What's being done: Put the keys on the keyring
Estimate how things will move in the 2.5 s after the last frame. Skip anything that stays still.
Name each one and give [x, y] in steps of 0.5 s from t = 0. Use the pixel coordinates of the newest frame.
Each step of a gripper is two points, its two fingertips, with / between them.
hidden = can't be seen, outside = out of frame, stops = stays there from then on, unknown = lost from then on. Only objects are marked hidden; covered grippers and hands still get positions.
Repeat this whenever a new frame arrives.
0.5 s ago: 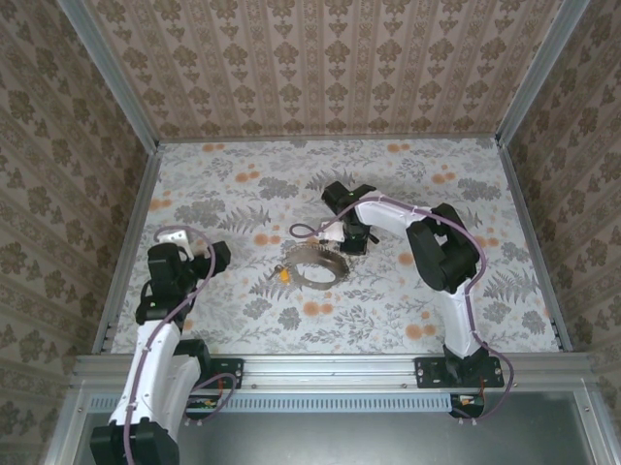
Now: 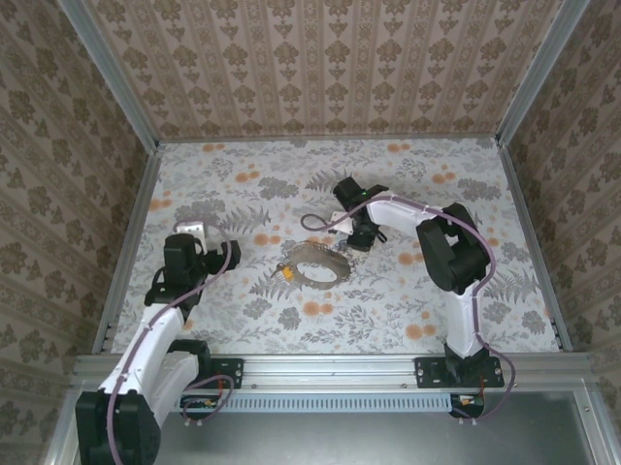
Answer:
robot's left gripper: [198, 250]/[231, 244] [198, 221]/[234, 227] [191, 224]/[227, 228] [191, 225]/[224, 227] [190, 218]/[223, 219] [189, 219]/[222, 219]
robot's right gripper: [362, 244]/[365, 234] [384, 197]/[413, 180] [415, 228]/[452, 220] [412, 229]/[446, 226] [418, 213]/[452, 214] [418, 214]/[452, 215]

